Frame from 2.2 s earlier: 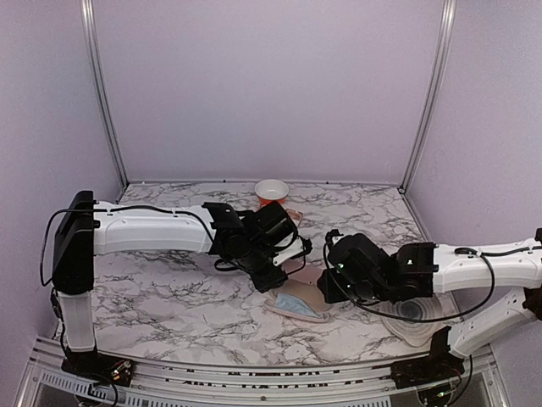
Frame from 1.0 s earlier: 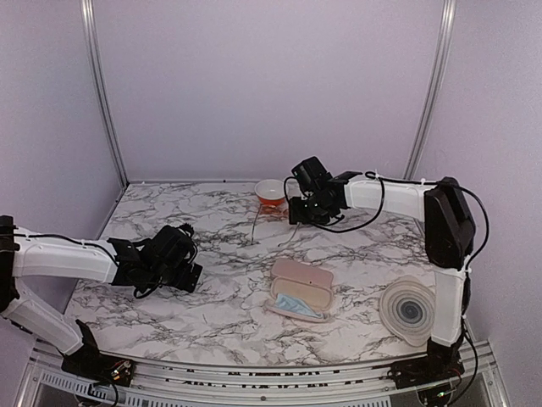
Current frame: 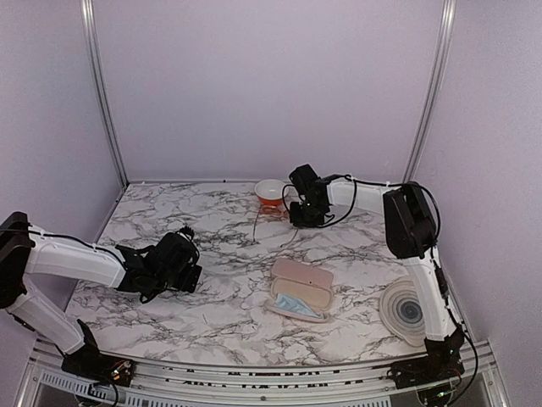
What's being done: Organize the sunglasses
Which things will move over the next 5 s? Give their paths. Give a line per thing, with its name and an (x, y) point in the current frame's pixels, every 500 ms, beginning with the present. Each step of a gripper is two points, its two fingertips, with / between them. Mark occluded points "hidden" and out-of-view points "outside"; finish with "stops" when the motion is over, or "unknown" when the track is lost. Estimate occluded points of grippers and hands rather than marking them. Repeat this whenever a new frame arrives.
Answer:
pink translucent sunglasses: (278, 218) (279, 225) (277, 199) (272, 209) (266, 229) (264, 240) (263, 245) stops
robot's left gripper: (167, 261)/(195, 271) (166, 260)/(195, 271) (158, 246)/(192, 255) (181, 208)/(208, 221) (220, 219)/(232, 229) (227, 243)/(238, 251) (238, 257)/(251, 267) (239, 257)/(250, 265) (243, 263)/(251, 269) stops
robot's right gripper: (298, 225)/(303, 225) (300, 225)/(301, 225) (300, 190)/(300, 190) (303, 194)/(304, 193) (287, 201)/(288, 200) (280, 210)/(281, 209) (274, 218)/(275, 217) (275, 220)/(276, 219) (276, 221)/(276, 220) (267, 235)/(281, 220) (314, 203)/(324, 199)

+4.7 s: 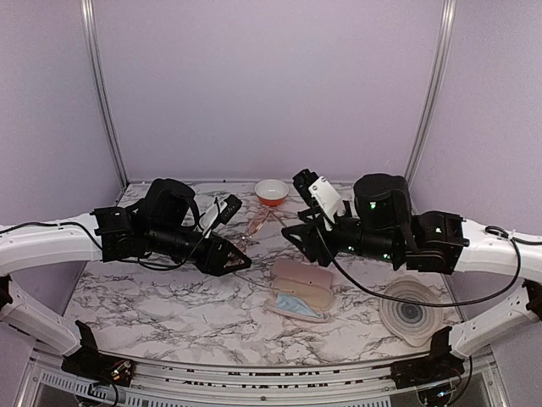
pink translucent sunglasses: (262, 243) (266, 250) (268, 257) (268, 259) (267, 260) (265, 259) (265, 255) (260, 241) (253, 212) (256, 197) (262, 193)
robot's left gripper: (240, 258)/(250, 264) (247, 263)/(257, 271) (249, 269)/(259, 278) (250, 269)/(260, 278) (250, 270)/(261, 279) (252, 271)/(262, 280) (252, 268)/(263, 277) (248, 257)/(260, 265) (241, 228)/(255, 234) (244, 209)/(259, 211) (255, 212)/(270, 212)
robot's right gripper: (284, 231)/(299, 216) (302, 216)/(308, 213) (287, 225)/(292, 224) (292, 228)/(297, 227) (291, 242)/(296, 240) (280, 245)/(284, 243) (276, 247)/(280, 245) (291, 229)/(296, 228) (319, 253)/(325, 250) (303, 273)/(308, 271) (291, 253)/(295, 252)

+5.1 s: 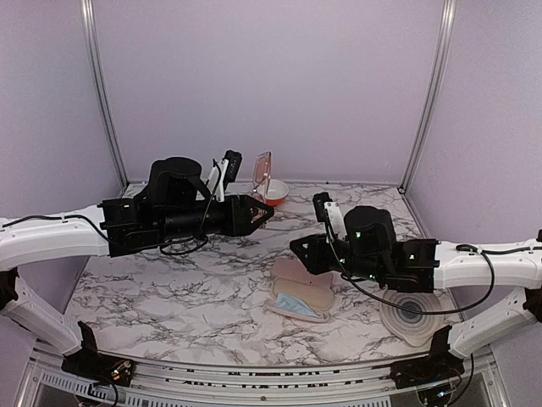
pink translucent sunglasses: (263, 192) (267, 198) (273, 204) (275, 212) (275, 215) (281, 222) (288, 229) (298, 243) (303, 273) (302, 293) (299, 306)
robot's left gripper: (258, 211)/(272, 211) (263, 218)/(276, 217) (267, 227)/(279, 226) (271, 236)/(283, 236) (270, 238)/(282, 239) (275, 245)/(287, 247) (283, 251)/(294, 255) (285, 258)/(295, 268) (285, 278)/(288, 293) (285, 292)/(285, 307) (280, 301)/(278, 316)
robot's right gripper: (291, 245)/(296, 244) (290, 228)/(297, 228) (286, 216)/(294, 215) (280, 218)/(288, 216) (290, 211)/(302, 208) (304, 211)/(314, 211) (295, 214)/(305, 213) (335, 217)/(347, 217) (358, 239)/(371, 238) (357, 252)/(370, 251) (357, 258)/(370, 256)

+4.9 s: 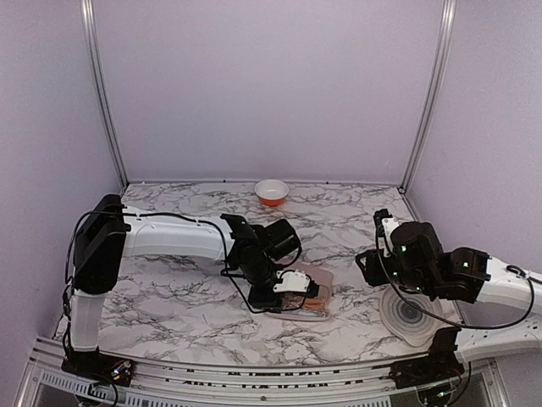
robot's left gripper: (280, 299)/(278, 314) (287, 308)/(284, 324) (286, 306)/(286, 321) (283, 305)/(283, 321) (283, 305)/(283, 324) (282, 301)/(282, 320) (285, 286)/(285, 305) (269, 282)/(272, 301) (249, 322)/(253, 333) (267, 328)/(273, 336) (268, 326)/(275, 333)
robot's right gripper: (357, 258)/(370, 256) (355, 258)/(368, 256) (355, 261)/(367, 259) (351, 263)/(364, 261) (350, 264)/(362, 261) (347, 261)/(360, 259) (334, 257)/(346, 253) (326, 259)/(333, 256) (315, 267)/(317, 266) (313, 276)/(315, 275) (313, 282)/(314, 282)

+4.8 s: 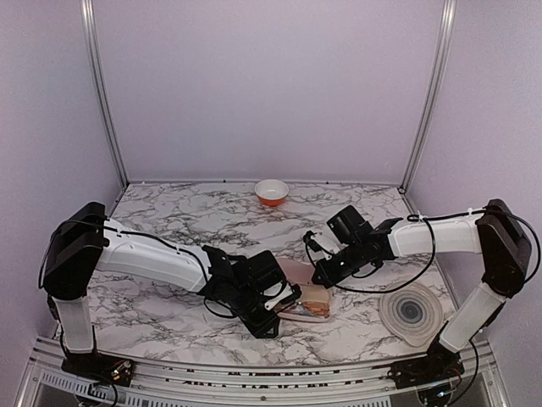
light pink glasses case with beige lining: (299, 303) (299, 307) (299, 309) (299, 309) (299, 309) (299, 309) (298, 309) (295, 310) (291, 313) (286, 315) (272, 315)
robot's left gripper: (269, 329)/(275, 335) (265, 317)/(271, 323) (264, 314)/(271, 319) (262, 320)/(269, 325) (265, 321)/(272, 325) (269, 320)/(275, 324) (268, 321)/(275, 325) (268, 321)/(274, 325) (269, 318)/(275, 322) (267, 316)/(274, 320) (246, 293)/(255, 298)
robot's right gripper: (313, 281)/(314, 280) (310, 289)/(311, 289) (313, 293)/(314, 292) (323, 291)/(324, 291) (320, 301)/(321, 301) (315, 304)/(316, 304) (312, 304)/(313, 303) (309, 304)/(310, 304) (297, 313)/(298, 313) (295, 312)/(296, 312) (285, 296)/(300, 289)

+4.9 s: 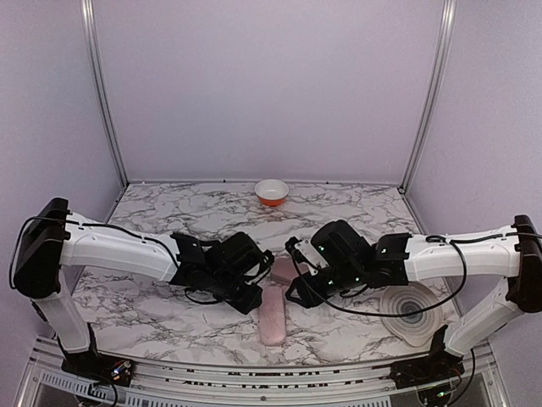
light pink glasses case with beige lining: (272, 315) (272, 315) (272, 315) (272, 316) (274, 315) (280, 304) (289, 277) (290, 266) stops
dusty pink rectangular glasses case: (299, 275) (299, 275) (299, 275) hidden hidden hidden (311, 268) (317, 262) stops
robot's left gripper: (251, 298)/(259, 304) (202, 259)/(233, 278) (153, 240)/(189, 246) (152, 238)/(188, 243) (152, 238)/(188, 243) (153, 239)/(189, 244) (158, 238)/(194, 244) (158, 238)/(194, 244) (119, 215)/(158, 215) (84, 225)/(117, 218) (87, 231)/(117, 222)
robot's right gripper: (286, 297)/(298, 290) (280, 292)/(303, 284) (257, 310)/(290, 299) (253, 326)/(287, 313) (258, 323)/(279, 315) (261, 313)/(282, 303) (280, 278)/(300, 272) (271, 262)/(301, 253) (324, 206)/(357, 201) (384, 212)/(418, 213) (406, 210)/(438, 217)

